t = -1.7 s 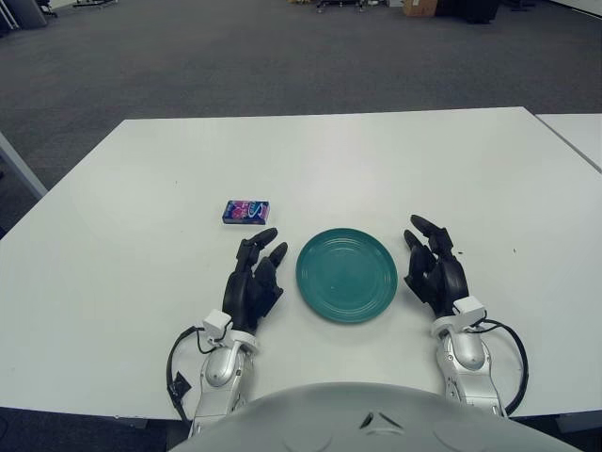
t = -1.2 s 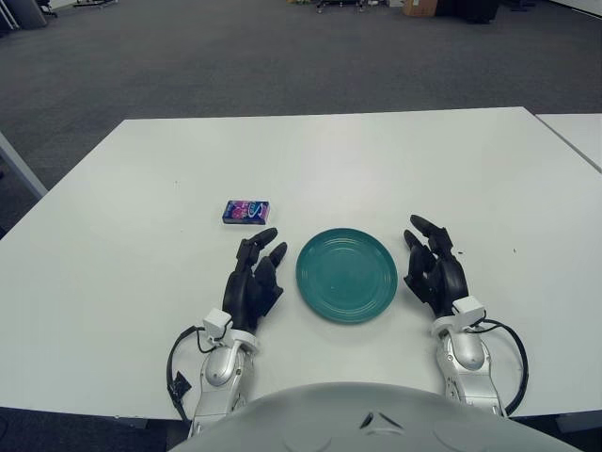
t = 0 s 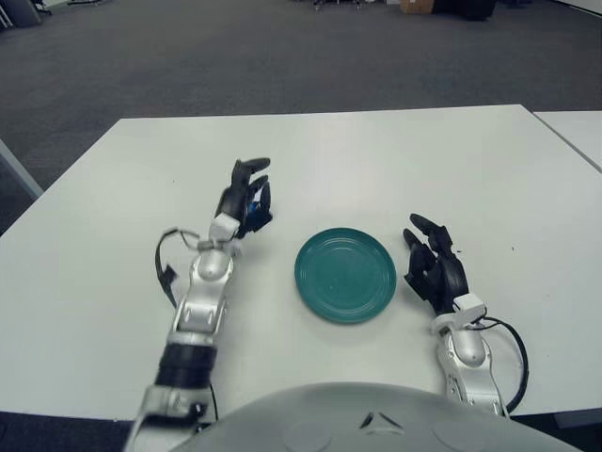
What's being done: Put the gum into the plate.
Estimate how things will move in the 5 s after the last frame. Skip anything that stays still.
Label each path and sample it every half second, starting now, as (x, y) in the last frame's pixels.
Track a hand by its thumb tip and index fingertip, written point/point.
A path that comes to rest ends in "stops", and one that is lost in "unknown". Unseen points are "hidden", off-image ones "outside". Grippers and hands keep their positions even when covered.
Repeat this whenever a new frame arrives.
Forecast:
blue and pink gum pack: (244, 211) (244, 211) (245, 211) (246, 211) (247, 211) (247, 211) (245, 212) (242, 214) (246, 203) (253, 189) (261, 178)
left robot hand: (267, 183)/(269, 161) (266, 190)/(270, 164) (265, 198)/(272, 168) (260, 208)/(265, 177) (253, 218)/(257, 187) (246, 228)/(248, 198) (237, 224)/(245, 198) (231, 222)/(244, 198) (237, 212)/(251, 186) (245, 200)/(259, 172) (253, 190)/(269, 161)
right robot hand: (416, 245)/(411, 216) (417, 244)/(412, 215) (418, 243)/(413, 214) (420, 244)/(415, 215) (422, 245)/(417, 216) (424, 246)/(419, 218) (425, 247)/(420, 218) (427, 247)/(423, 218) (431, 248)/(426, 219) (435, 248)/(428, 220) (437, 249)/(431, 220)

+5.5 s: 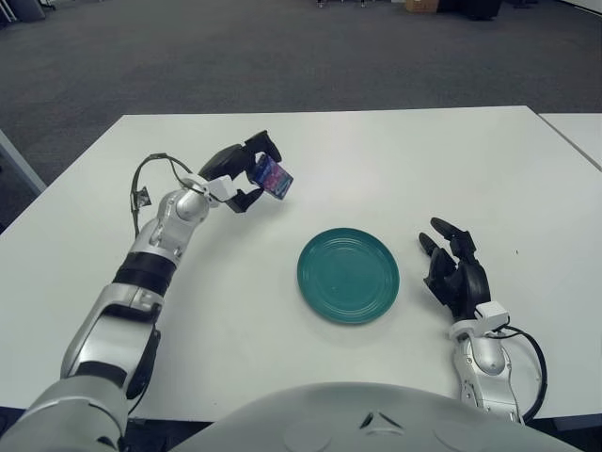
blue and pink gum pack: (272, 177) (298, 190) (318, 208) (329, 230) (336, 249) (345, 257) (355, 262) stops
left robot hand: (262, 189)/(280, 160) (287, 202)/(309, 172) (306, 220)/(331, 191) (316, 241)/(345, 215) (322, 258)/(354, 237) (330, 274)/(362, 240) (330, 287)/(366, 227) (327, 285)/(365, 209) (317, 259)/(328, 191) (289, 226)/(286, 191) (266, 219)/(272, 201)

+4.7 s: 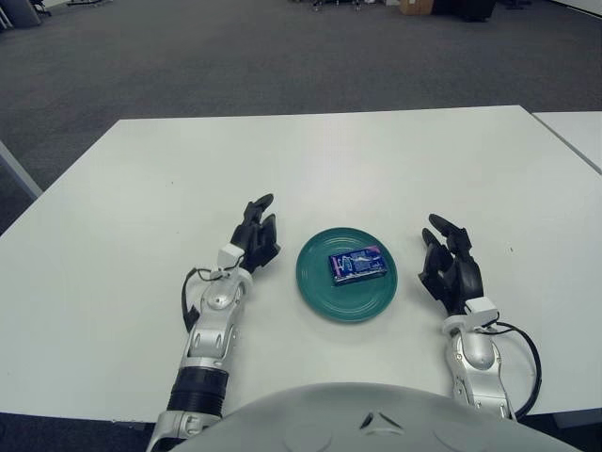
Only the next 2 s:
left robot hand: (274, 215)/(273, 196) (262, 221)/(272, 204) (263, 233)/(275, 213) (262, 242)/(276, 221) (260, 251)/(277, 230)

